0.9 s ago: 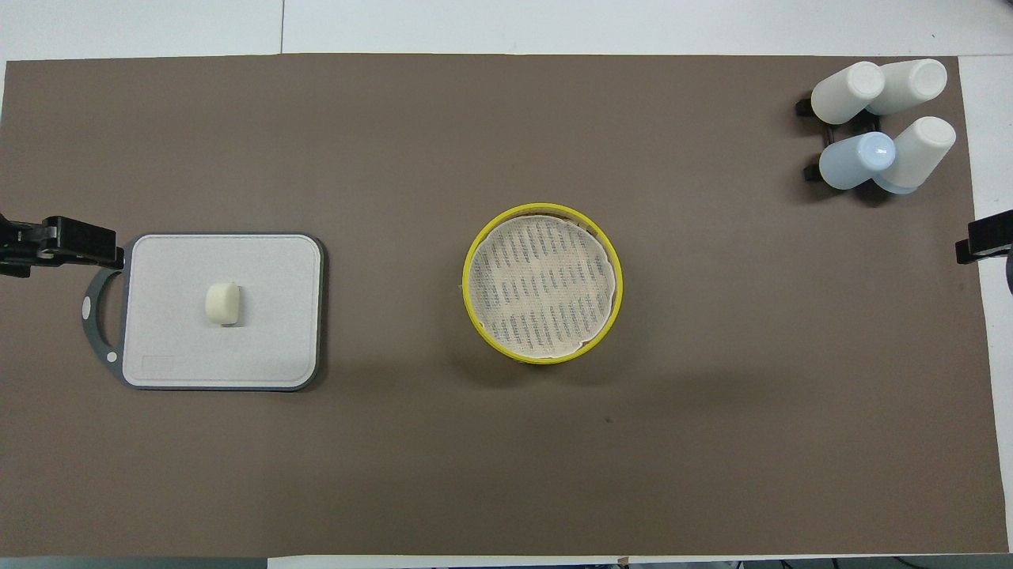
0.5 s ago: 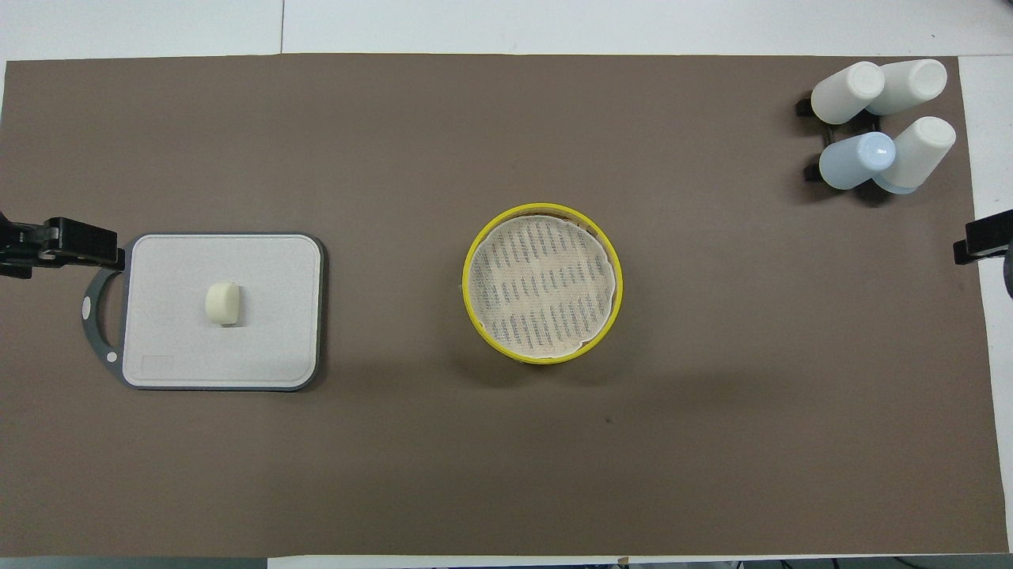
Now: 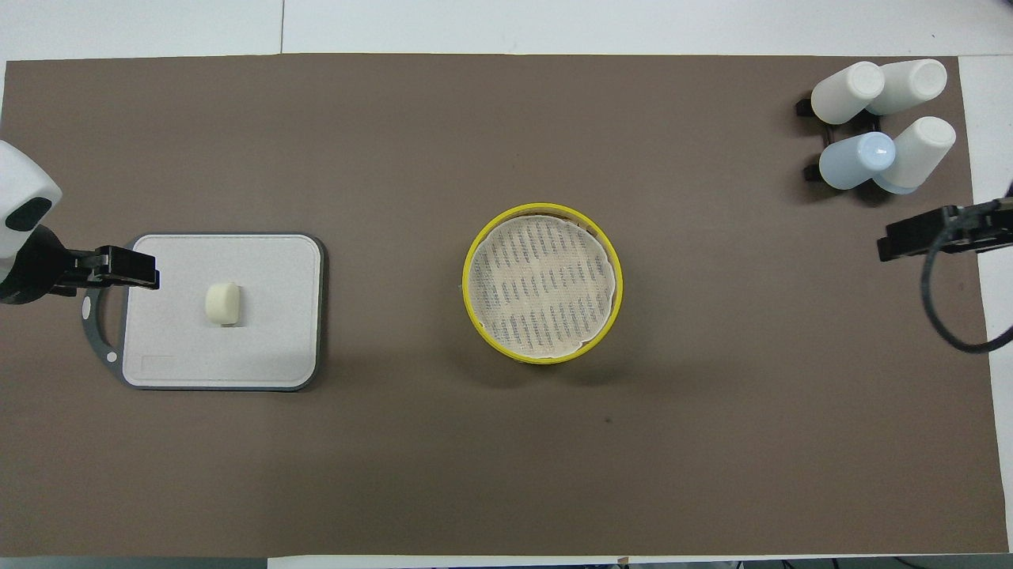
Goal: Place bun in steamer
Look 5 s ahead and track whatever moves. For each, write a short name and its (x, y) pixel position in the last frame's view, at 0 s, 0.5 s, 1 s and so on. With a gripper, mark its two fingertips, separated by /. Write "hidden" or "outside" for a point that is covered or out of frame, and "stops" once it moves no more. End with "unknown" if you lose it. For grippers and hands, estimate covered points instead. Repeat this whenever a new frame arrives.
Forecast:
small white bun: (225, 303) (225, 303) (225, 303) (225, 303) (225, 303) (209, 290) (191, 271) hidden hidden hidden hidden
yellow steamer tier with cloth liner: (543, 283) (543, 283) (543, 283) (543, 283) (543, 283) (543, 283) (552, 284) (637, 250) (764, 195) (812, 177) (810, 180)
robot's left gripper: (143, 277)/(63, 286) (170, 294)/(101, 302) (223, 304)/(163, 309) (242, 300)/(187, 303) (233, 301)/(210, 302) (223, 289)/(199, 290) (203, 262)/(176, 265) (218, 258)/(189, 263) (393, 270)/(365, 280) (520, 301)/(495, 310) (533, 300)/(503, 311)
robot's right gripper: (966, 243)/(878, 250) (673, 251)/(591, 249) (513, 260)/(444, 262) (494, 276)/(431, 282) (487, 292)/(444, 295) (485, 299)/(456, 302) (469, 298)/(463, 298) (544, 239)/(538, 240) (706, 198)/(700, 200) (731, 200)/(725, 203) (729, 203)/(723, 206)

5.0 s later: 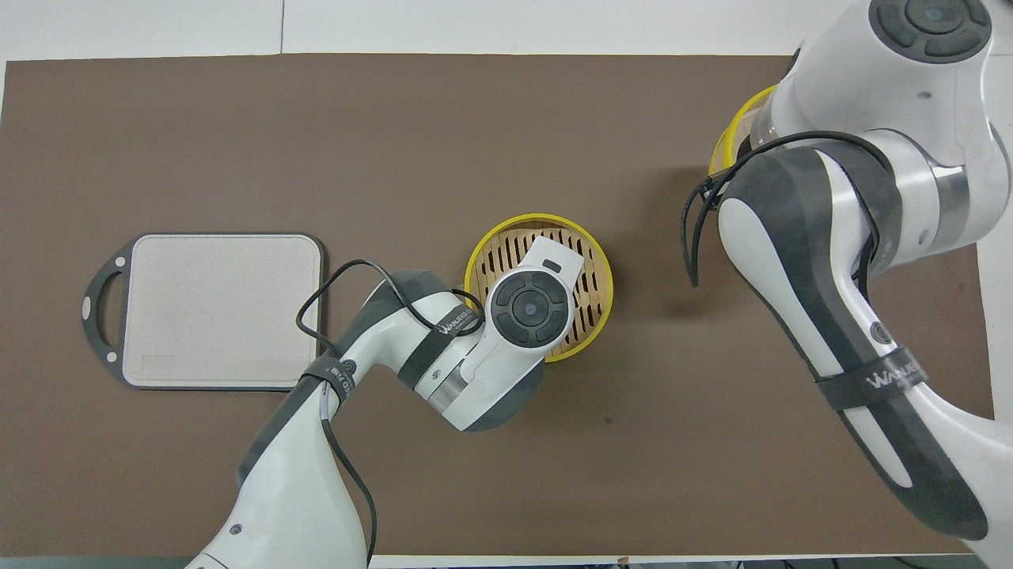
yellow steamer tier with cloth liner: (810, 180) (809, 180) (658, 221) (565, 258) (545, 278) stops
robot's left gripper: (533, 300)/(503, 311) (510, 270)/(453, 295) (293, 247)/(218, 272) (166, 264)/(82, 280) (153, 263)/(69, 281) (138, 260)/(54, 272) (136, 261)/(52, 271) (134, 261)/(50, 270) (128, 262)/(41, 270) stops
robot's right gripper: (729, 203)/(723, 206) (719, 201)/(713, 203) (559, 239)/(553, 241) (483, 274)/(477, 275) (472, 290)/(466, 291) (466, 296)/(460, 297) (470, 298)/(445, 301) (551, 241)/(483, 238) (771, 225)/(692, 228) (931, 265)/(841, 275) (937, 256)/(849, 264)

